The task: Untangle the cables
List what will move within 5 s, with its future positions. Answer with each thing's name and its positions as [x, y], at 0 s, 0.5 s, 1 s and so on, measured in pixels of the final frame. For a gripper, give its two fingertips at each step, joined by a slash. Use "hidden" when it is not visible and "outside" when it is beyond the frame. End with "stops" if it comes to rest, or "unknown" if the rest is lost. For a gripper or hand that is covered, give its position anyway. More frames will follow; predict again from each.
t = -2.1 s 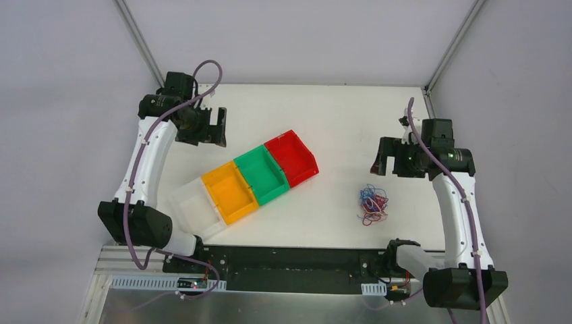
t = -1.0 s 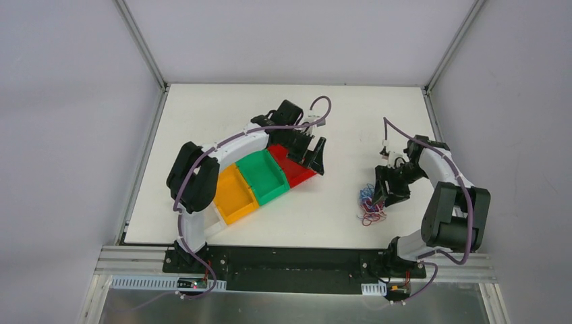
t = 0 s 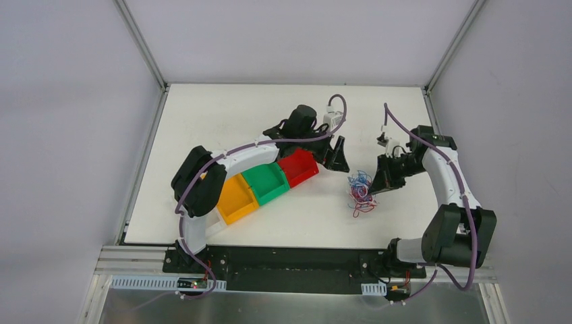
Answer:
red and white cable tangle: [361, 196] [358, 201] [361, 206] [363, 210] [370, 212] [383, 220] [385, 213] [386, 210] [387, 205] [385, 207] [381, 206]
thin blue cable: [359, 183] [355, 188] [357, 185] [360, 182] [357, 157] [314, 70] [317, 112] [270, 140] [205, 180] [194, 207] [194, 217]
thin blue cable: [360, 186] [357, 192] [359, 196] [362, 200] [369, 203] [384, 210] [386, 204] [386, 200] [385, 194] [384, 196] [379, 193]
thin blue cable: [362, 187] [358, 192] [361, 196] [364, 201] [371, 204] [385, 211] [387, 204] [387, 201] [387, 195] [385, 198] [381, 195]
robot's left gripper: [338, 160]/[349, 169] [353, 166]/[356, 180] [360, 176]/[360, 177] [356, 149]/[356, 150] [348, 96]/[348, 97] [316, 26]/[317, 27] [309, 59]/[310, 60] [246, 95]/[247, 96] [191, 140]/[192, 141] [186, 182]/[187, 183] [198, 162]/[216, 176]
robot's right gripper: [370, 192]/[370, 192] [366, 196]/[366, 196] [365, 197]/[365, 197] [372, 204]/[372, 204] [381, 210]/[381, 210] [395, 218]/[395, 218] [397, 210]/[397, 210] [397, 207]/[397, 207] [397, 201]/[397, 201] [396, 204]/[396, 204] [392, 201]/[392, 201]

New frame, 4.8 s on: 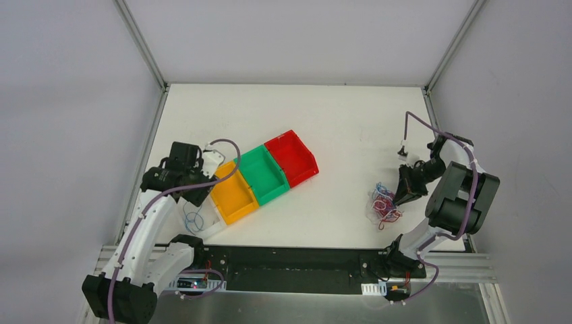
red and white cable tangle: [384, 209] [374, 200] [360, 209] [356, 210] [369, 208] [379, 207] [383, 207] [387, 208] [386, 208] stops
thin blue cable: [382, 196] [372, 188] [359, 195] [355, 196] [343, 155] [314, 137] [256, 161] [204, 182] [187, 190] [189, 203] [193, 211]
thin blue cable: [384, 198] [374, 190] [361, 197] [358, 200] [368, 196] [375, 195] [380, 195] stops
robot's left gripper: [189, 187]/[201, 198] [284, 151]/[291, 164] [351, 178]/[349, 191] [353, 187]/[352, 194] [355, 160]/[355, 161] [295, 46]/[296, 47] [215, 74]/[216, 75] [184, 168]/[185, 169] [158, 169]/[159, 169] [168, 180]/[169, 181] [191, 197]/[192, 198]
robot's right gripper: [394, 204]/[394, 204] [385, 196]/[385, 196] [369, 205]/[369, 205] [363, 205]/[363, 205] [373, 200]/[373, 200] [391, 203]/[391, 203] [397, 199]/[397, 199] [396, 203]/[396, 203] [396, 204]/[396, 204] stops

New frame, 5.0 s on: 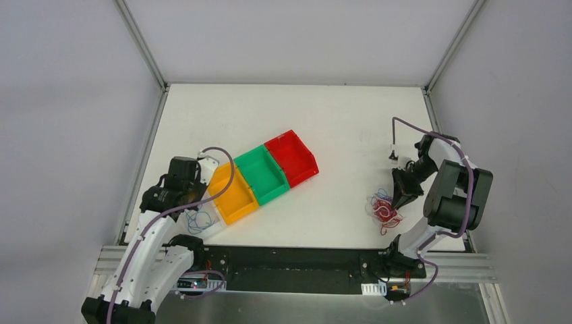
red and white cable tangle: [384, 212] [384, 212] [382, 213] [379, 206] [369, 206] [361, 206] [359, 202] [359, 200] [361, 201] [375, 209] [386, 211]
thin blue cable: [381, 200] [380, 200] [378, 200] [376, 194] [367, 192] [359, 191] [358, 188] [359, 181] [362, 170] [345, 127] [286, 104]
robot's left gripper: [192, 198]/[193, 198] [201, 206]/[202, 206] [194, 206]/[200, 211] [202, 160]/[219, 173] [290, 162]/[294, 175] [347, 165]/[352, 176] [352, 171]/[359, 176] [361, 175]/[361, 175] [361, 149]/[361, 149] [350, 86]/[350, 87] [268, 50]/[269, 51]
robot's right gripper: [394, 208]/[394, 208] [393, 209]/[393, 209] [392, 209]/[392, 209] [389, 204]/[389, 204] [377, 200]/[377, 200] [369, 200]/[369, 200] [368, 196]/[368, 196] [367, 195]/[367, 195] [373, 197]/[373, 197] [384, 207]/[385, 207] [397, 209]/[397, 209]

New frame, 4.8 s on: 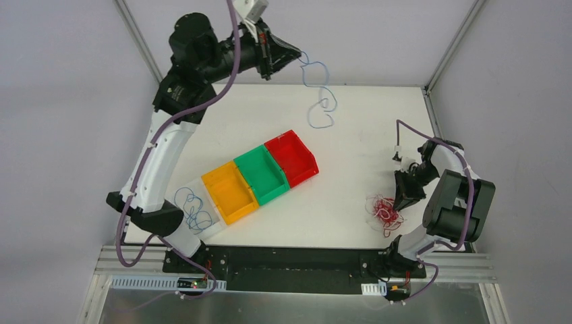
thin blue cable: [319, 94] [219, 125] [198, 177] [179, 187] [168, 185] [166, 173] [157, 159] [153, 154] [152, 160] [152, 169] [178, 193]
robot's left gripper: [300, 50]/[301, 51] [210, 103]/[211, 103] [174, 158]/[175, 159] [146, 140]/[147, 140] [160, 155]/[162, 156] [150, 135]/[151, 136] [141, 122]/[142, 122] [133, 111]/[135, 111] [84, 62]/[86, 63] [112, 110]/[114, 111] [166, 165]/[167, 166]

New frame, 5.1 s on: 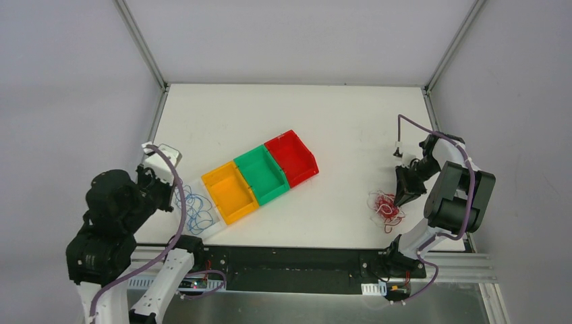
red and white cable tangle: [386, 209] [385, 211] [381, 206] [372, 195] [361, 192] [358, 188] [357, 187] [361, 182] stops
thin blue cable: [189, 202] [196, 210] stops
robot's left gripper: [177, 177]/[178, 177] [189, 196]/[190, 197] [188, 160]/[214, 173] [262, 148]/[275, 160] [335, 168]/[340, 178] [345, 171]/[349, 179] [348, 178]/[352, 186] [345, 183]/[346, 184] [324, 194]/[324, 196] [350, 155]/[356, 167] [352, 168]/[355, 170]
robot's right gripper: [396, 205]/[396, 205] [395, 207]/[396, 207] [391, 205]/[392, 205] [380, 192]/[381, 192] [371, 190]/[371, 190] [367, 187]/[367, 187] [365, 186]/[366, 186] [366, 186]/[366, 186] [377, 174]/[377, 174] [371, 182]/[371, 182] [368, 181]/[368, 181]

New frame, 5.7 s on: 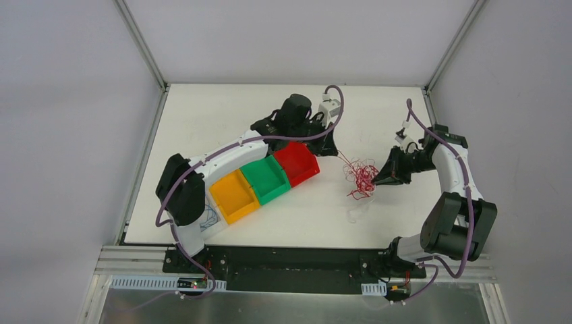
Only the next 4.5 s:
red and white cable tangle: [362, 181] [357, 186] [353, 190] [352, 190] [353, 189] [359, 191] [365, 195] [362, 194] [360, 197] [359, 200]
robot's left gripper: [338, 153]/[339, 153] [346, 149]/[349, 161] [351, 158]/[352, 168] [353, 163]/[353, 168] [353, 166]/[353, 166] [370, 141]/[370, 142] [374, 59]/[374, 60] [332, 149]/[336, 174] [340, 172]/[341, 194] [339, 170]/[342, 182]
robot's right gripper: [374, 182]/[374, 182] [366, 183]/[367, 183] [363, 185]/[364, 186] [362, 186]/[362, 186] [362, 185]/[363, 185] [366, 185]/[367, 185] [376, 196]/[377, 196] [372, 189]/[372, 189] [369, 191]/[369, 191] [370, 195]/[370, 195]

